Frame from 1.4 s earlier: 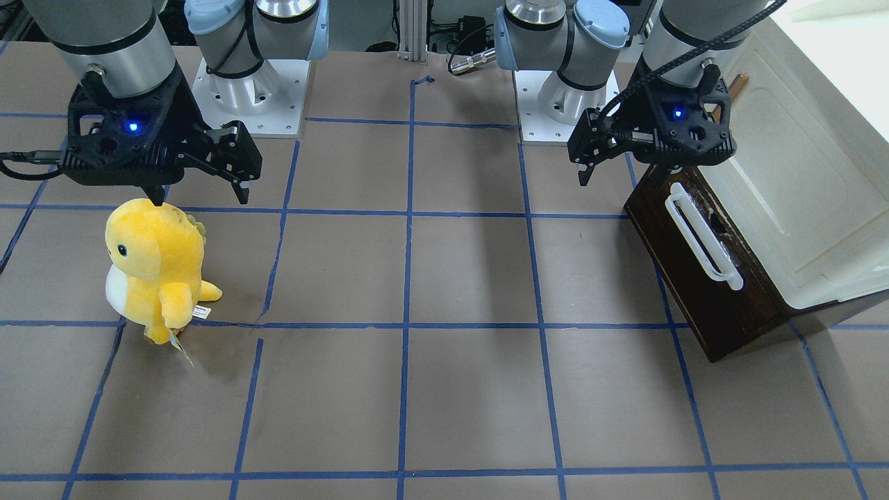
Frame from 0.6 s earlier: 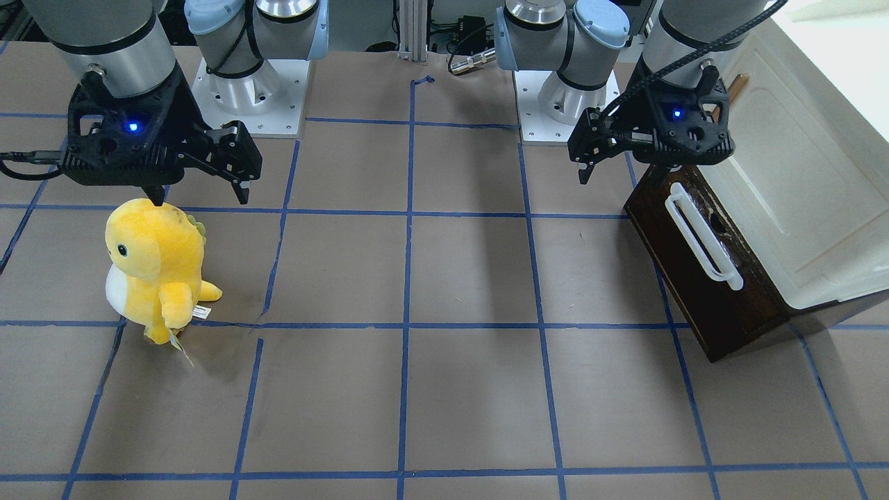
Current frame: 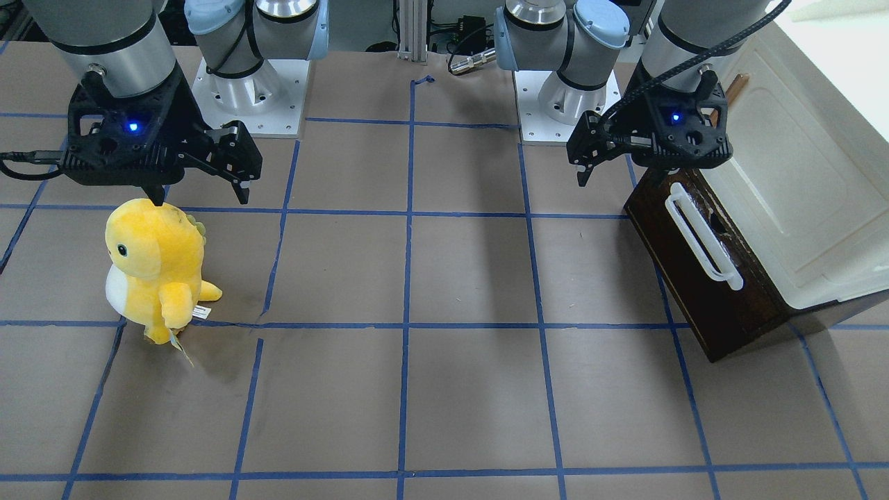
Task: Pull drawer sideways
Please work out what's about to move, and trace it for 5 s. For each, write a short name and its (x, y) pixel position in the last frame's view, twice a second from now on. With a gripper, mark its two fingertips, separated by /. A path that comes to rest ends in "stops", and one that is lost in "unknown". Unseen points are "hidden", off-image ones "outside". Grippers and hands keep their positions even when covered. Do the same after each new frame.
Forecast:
right gripper: (582, 186)/(660, 189) (592, 202)/(665, 207) (601, 217)/(670, 224) (611, 233)/(675, 242) (648, 252)/(693, 244) (687, 271)/(712, 245) (709, 282)/(722, 246) (709, 281)/(722, 245) (712, 280)/(722, 243) (717, 279)/(721, 241) (722, 278)/(721, 239)

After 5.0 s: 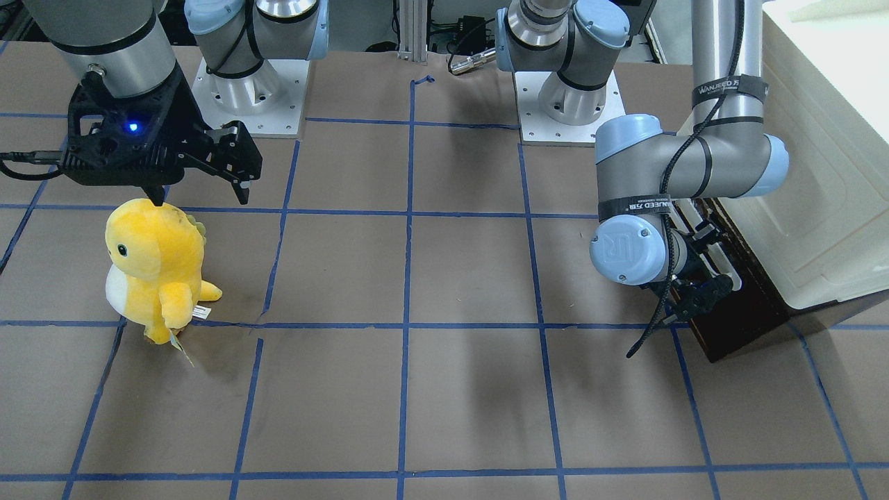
dark wooden drawer with white handle: (772, 225) (772, 225) (772, 225) (772, 225) (772, 225) (772, 225) (769, 226) (764, 228) (757, 230) (751, 233) (744, 235)
right gripper: (722, 278)/(721, 239) (723, 276)/(720, 237) (725, 274)/(720, 234) (725, 274)/(720, 234) (725, 274)/(720, 235) (725, 274)/(721, 236) (720, 275)/(716, 237) (712, 278)/(709, 239) (706, 280)/(702, 240) (699, 283)/(695, 242) (691, 286)/(687, 245)

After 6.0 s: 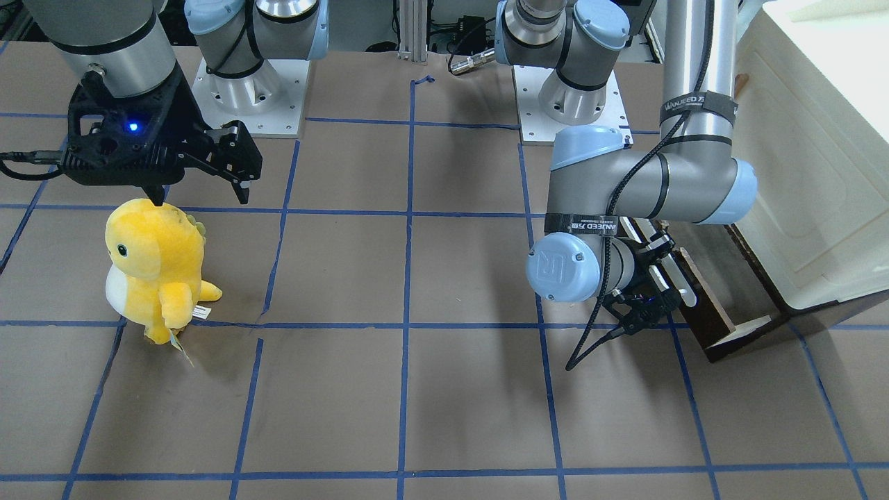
dark wooden drawer with white handle: (729, 240) (721, 243) (714, 246) (709, 248) (706, 248) stops
right gripper: (675, 292)/(671, 250) (667, 294)/(662, 252) (658, 296)/(653, 254) (653, 298)/(647, 256) (650, 298)/(645, 257) (648, 300)/(643, 258) (646, 302)/(640, 259) (644, 304)/(638, 260) (642, 303)/(638, 258) (643, 301)/(643, 254) (649, 297)/(658, 246)

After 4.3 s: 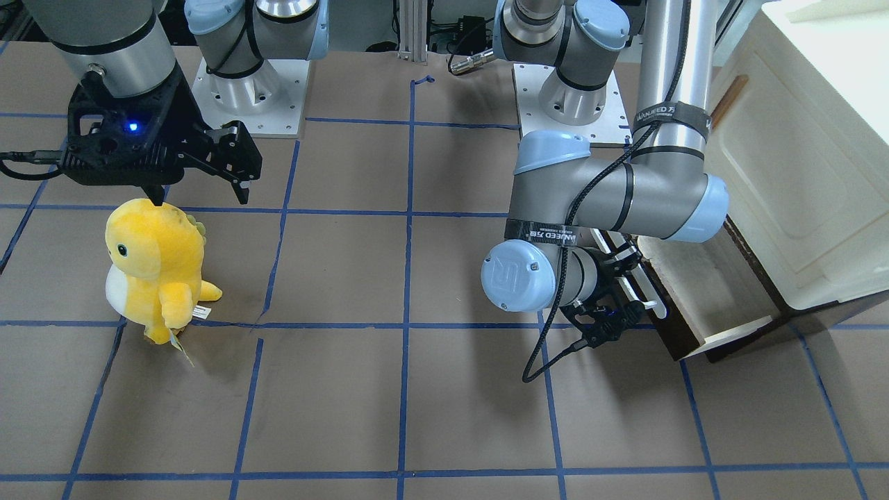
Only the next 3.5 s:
right gripper: (640, 303)/(638, 257) (646, 299)/(652, 249) (632, 284)/(659, 249) (591, 248)/(656, 253) (594, 215)/(670, 221) (594, 205)/(670, 212) (593, 194)/(670, 203) (593, 187)/(670, 197)

